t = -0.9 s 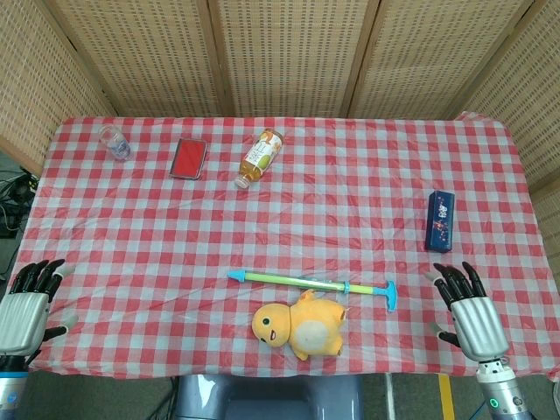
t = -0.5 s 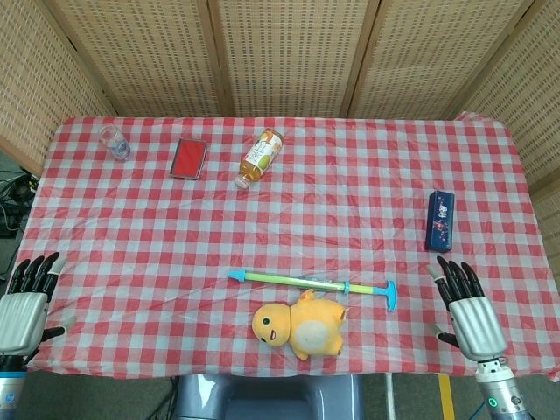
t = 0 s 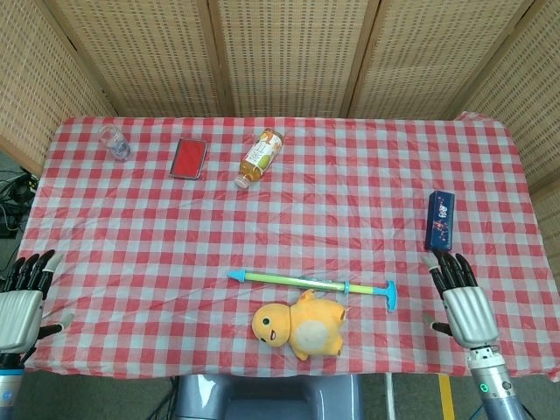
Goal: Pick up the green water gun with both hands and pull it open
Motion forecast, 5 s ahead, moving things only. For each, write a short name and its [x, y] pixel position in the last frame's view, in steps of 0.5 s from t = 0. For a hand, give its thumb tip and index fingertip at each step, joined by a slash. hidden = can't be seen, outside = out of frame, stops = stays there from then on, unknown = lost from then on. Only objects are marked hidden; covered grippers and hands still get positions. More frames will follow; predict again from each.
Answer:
green and blue water gun: [312, 283] [312, 283] [312, 283] [312, 283] [313, 284] [313, 285] [305, 277] [290, 244] [283, 226] [281, 219] [284, 217]
left robot hand: [74, 315]/[63, 254] [70, 311]/[56, 250] [68, 308]/[52, 247] [67, 308]/[51, 247] [66, 308]/[50, 246] [66, 308]/[50, 246] [68, 304]/[51, 242] [82, 279]/[68, 222] [131, 236]/[129, 195] [184, 225]/[183, 195] [203, 228]/[206, 203]
right robot hand: [424, 315]/[423, 257] [405, 287]/[402, 251] [391, 291]/[388, 266] [388, 301]/[384, 277] [387, 302]/[384, 280] [386, 299]/[382, 281] [381, 287]/[379, 270] [369, 252]/[367, 235] [362, 235]/[360, 217] [361, 228]/[359, 210] [363, 227]/[362, 209]

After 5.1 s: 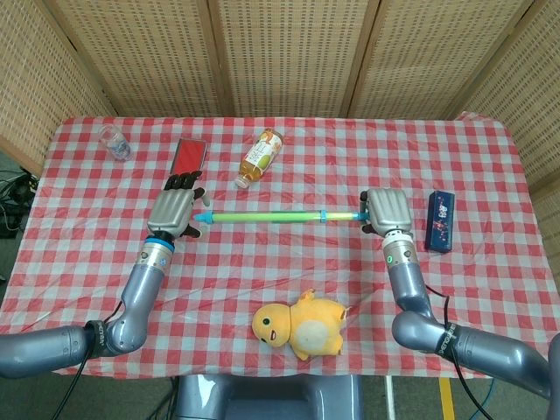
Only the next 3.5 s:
green and blue water gun: [284, 217] [285, 220] [286, 223] [287, 225] [290, 226] [286, 224] [274, 222] [270, 224]
left robot hand: [206, 229]/[209, 205] [213, 229]/[215, 207] [216, 231]/[216, 212] [218, 233]/[218, 215] [220, 234]/[220, 219] [202, 235]/[201, 218] [165, 234]/[164, 217] [148, 238]/[147, 221]
right robot hand: [364, 227]/[362, 209] [365, 230]/[362, 213] [366, 233]/[364, 215] [367, 234]/[365, 215] [369, 234]/[367, 216] [382, 231]/[380, 213] [396, 230]/[395, 213] [403, 229]/[403, 212]

